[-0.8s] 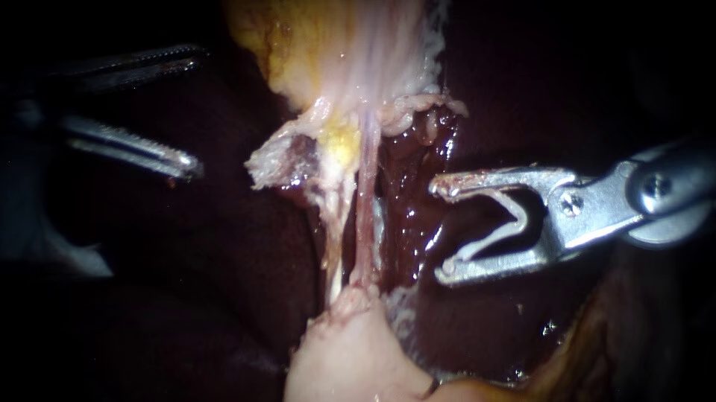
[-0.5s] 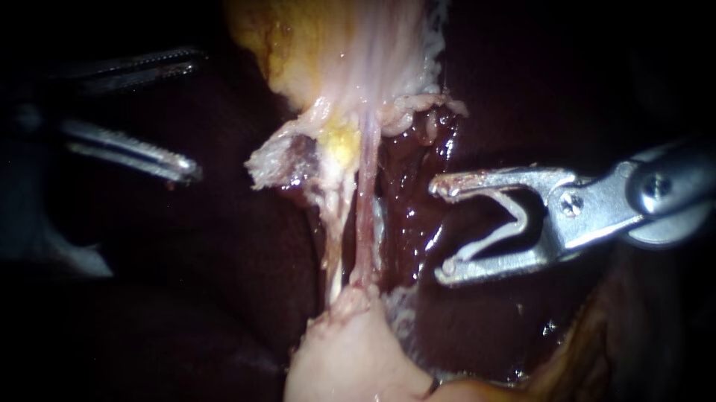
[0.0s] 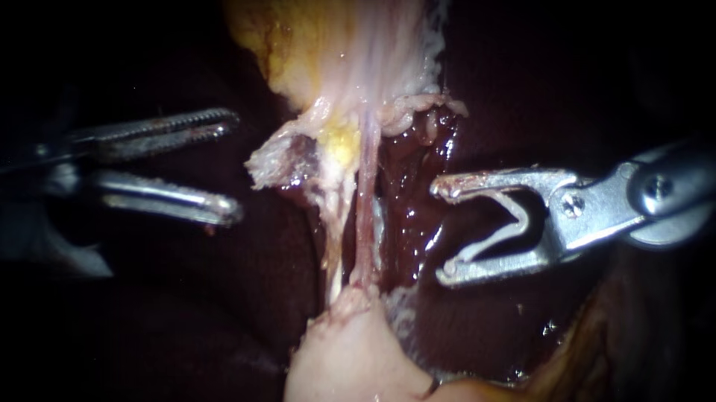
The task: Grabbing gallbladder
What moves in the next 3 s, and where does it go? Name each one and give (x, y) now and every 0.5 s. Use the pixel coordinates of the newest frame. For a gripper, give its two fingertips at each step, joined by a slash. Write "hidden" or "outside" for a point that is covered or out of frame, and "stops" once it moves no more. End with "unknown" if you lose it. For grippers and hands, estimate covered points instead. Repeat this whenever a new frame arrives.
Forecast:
yellow-pink gallbladder: (341, 69) (343, 69) (339, 68) (327, 64) (316, 60) (310, 57) (305, 55)
left gripper: (236, 121)/(238, 212) (279, 138)/(283, 186) (288, 135)/(293, 156) (247, 101)/(252, 118) (211, 72)/(216, 85) (200, 64)/(205, 77) (194, 59)/(198, 71)

